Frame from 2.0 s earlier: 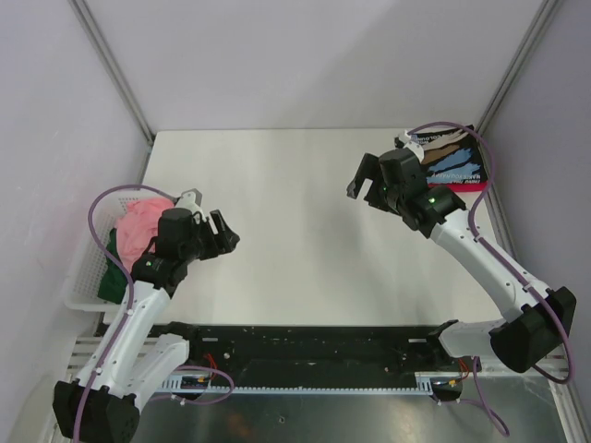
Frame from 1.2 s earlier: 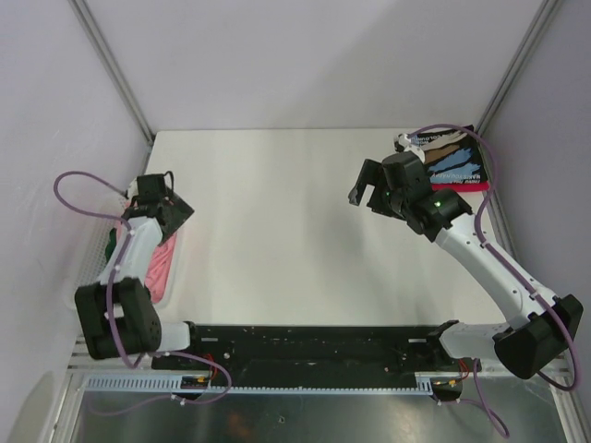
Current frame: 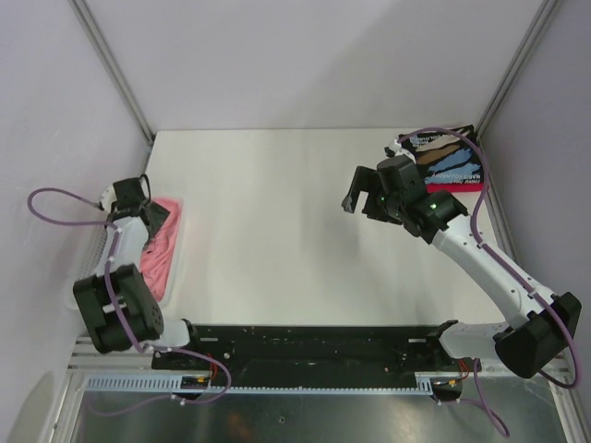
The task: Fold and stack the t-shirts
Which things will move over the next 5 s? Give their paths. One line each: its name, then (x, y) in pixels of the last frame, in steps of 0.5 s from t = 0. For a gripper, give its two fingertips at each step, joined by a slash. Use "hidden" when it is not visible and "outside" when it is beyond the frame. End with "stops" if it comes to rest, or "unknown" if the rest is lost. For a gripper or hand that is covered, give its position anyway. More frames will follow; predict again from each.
pink t-shirt: (148, 243) (151, 241) (158, 215) (255, 185) (327, 222) (328, 226) (328, 226) (328, 226) (329, 227) (333, 229) (340, 234)
robot's left gripper: (148, 239)/(161, 220) (144, 214)/(144, 214) (161, 154)/(161, 154) (273, 134)/(273, 134) (290, 170)/(320, 172) (239, 210)/(267, 204) (217, 235)/(245, 225) (216, 241)/(244, 231) (217, 245)/(244, 236) (231, 247)/(256, 237) (260, 238)/(282, 232)
robot's right gripper: (344, 204)/(376, 211) (345, 203)/(376, 211) (342, 201)/(374, 209) (352, 192)/(384, 201) (359, 197)/(392, 206) (326, 215)/(354, 215) (279, 213)/(292, 209) (283, 227)/(294, 222) (288, 226)/(290, 225) (315, 174)/(315, 174) (394, 208)/(394, 208)

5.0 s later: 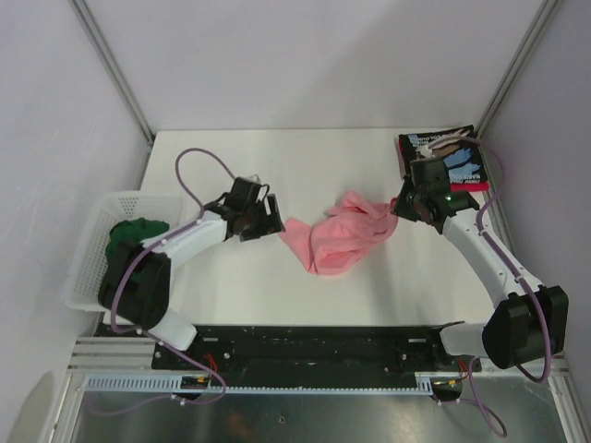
pink t-shirt: (341, 234) (341, 234) (341, 234) (340, 233) (335, 222) (334, 214) (330, 194) (319, 179) (324, 190) stops
robot's left gripper: (261, 236)/(284, 230) (280, 216)/(295, 214) (286, 222)/(297, 222) (286, 220)/(286, 220) (219, 178)/(219, 178) (197, 171)/(197, 171) (208, 87)/(208, 87) (187, 128)/(187, 128) (206, 244)/(222, 231) (220, 225)/(233, 215) (223, 224)/(236, 216)
robot's right gripper: (394, 210)/(394, 210) (395, 217)/(395, 217) (393, 217)/(393, 217) (394, 215)/(394, 215) (435, 192)/(435, 192) (444, 169)/(444, 169) (438, 97)/(438, 97) (439, 134)/(439, 134) (399, 235)/(412, 249) (357, 181)/(367, 185) (347, 181)/(356, 183)

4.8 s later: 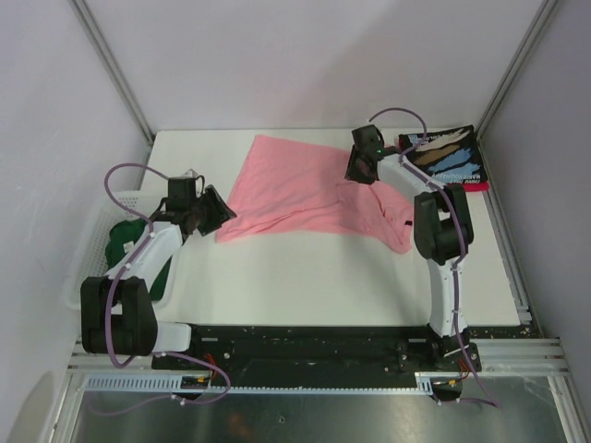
robot's left gripper: (222, 224)/(235, 215) (224, 224)/(237, 216) (224, 224)/(237, 216) (223, 224)/(235, 216) (219, 231)/(231, 223) (219, 237)/(227, 230) (213, 243)/(220, 236) (213, 248)/(219, 242) (212, 246)/(219, 241) (214, 240)/(217, 238) (214, 238)/(214, 238)
robot's right gripper: (349, 178)/(358, 181) (347, 189)/(356, 190) (351, 190)/(354, 191) (354, 187)/(354, 187) (357, 193)/(357, 193) (361, 243)/(361, 243) (363, 258)/(363, 258) (364, 261)/(364, 261) (365, 262)/(365, 262) (367, 264)/(367, 264) (371, 268)/(377, 269)

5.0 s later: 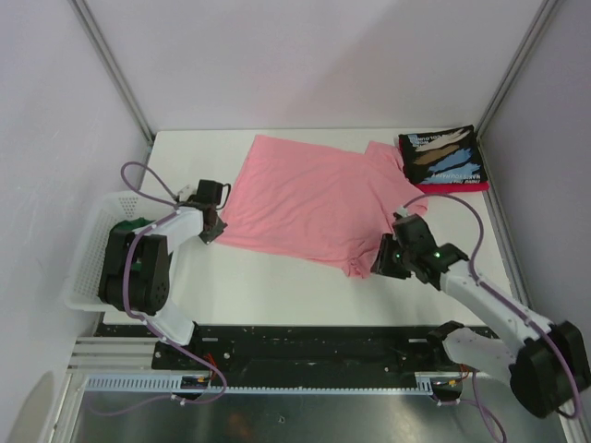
pink t-shirt: (322, 201) (322, 201) (322, 201) (323, 204) (325, 207) (326, 216) (326, 222) (325, 219) (327, 215) (328, 212) (329, 211)
robot's left gripper: (214, 236)/(214, 236) (212, 234)/(212, 234) (211, 228)/(211, 228) (209, 226)/(209, 226) (205, 220)/(205, 220) (203, 221)/(203, 221) (197, 225)/(197, 225) (208, 215)/(208, 215) (220, 197)/(220, 197) (224, 190)/(224, 190) (227, 184)/(227, 184)
robot's right gripper: (371, 270)/(380, 272) (366, 272)/(376, 276) (358, 275)/(369, 277) (364, 273)/(364, 273) (375, 297)/(375, 297) (370, 336)/(370, 336) (373, 334)/(373, 334) (382, 280)/(382, 280) (394, 259)/(394, 259) (402, 256)/(402, 256) (403, 255)/(403, 255)

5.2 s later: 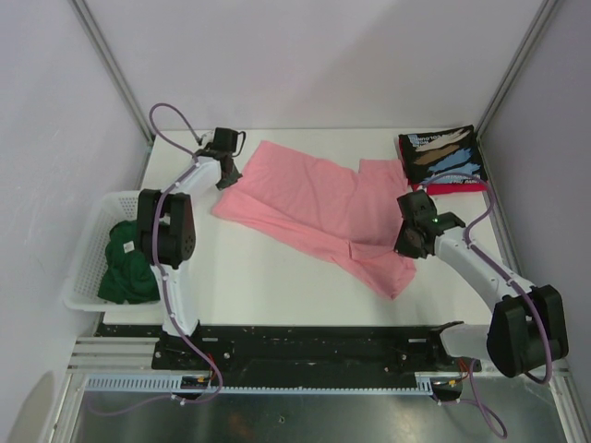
robot's left gripper: (228, 185)/(228, 185) (229, 185)/(229, 185) (229, 182)/(231, 181) (224, 193)/(236, 187) (226, 209)/(238, 203) (227, 205)/(238, 199) (224, 202)/(236, 196) (227, 192)/(236, 188) (232, 194)/(240, 189) (237, 193)/(242, 190) (238, 189)/(238, 189)
robot's right gripper: (403, 253)/(403, 253) (403, 238)/(403, 238) (405, 237)/(406, 238) (389, 237)/(397, 239) (359, 253)/(367, 253) (360, 241)/(368, 241) (358, 216)/(368, 217) (374, 244)/(386, 247) (380, 260)/(391, 264) (379, 265)/(391, 269) (381, 275)/(394, 279)

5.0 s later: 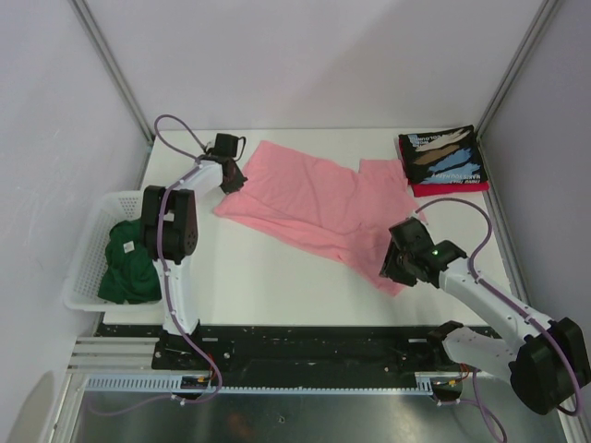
robot's left gripper: (238, 189)/(238, 189) (238, 188)/(238, 188) (238, 187)/(238, 187) (235, 184)/(235, 184) (232, 189)/(240, 184) (234, 192)/(240, 188) (236, 190)/(236, 190) (233, 187)/(233, 187) (231, 188)/(231, 188) (229, 187)/(229, 187) (224, 191)/(227, 189)
robot's right gripper: (381, 274)/(393, 278) (388, 284)/(400, 290) (390, 282)/(395, 285) (398, 283)/(398, 283) (398, 283)/(398, 283) (398, 284)/(398, 284) (399, 285)/(399, 285) (403, 284)/(403, 284) (405, 284)/(405, 284) (405, 282)/(405, 282) (407, 270)/(407, 270)

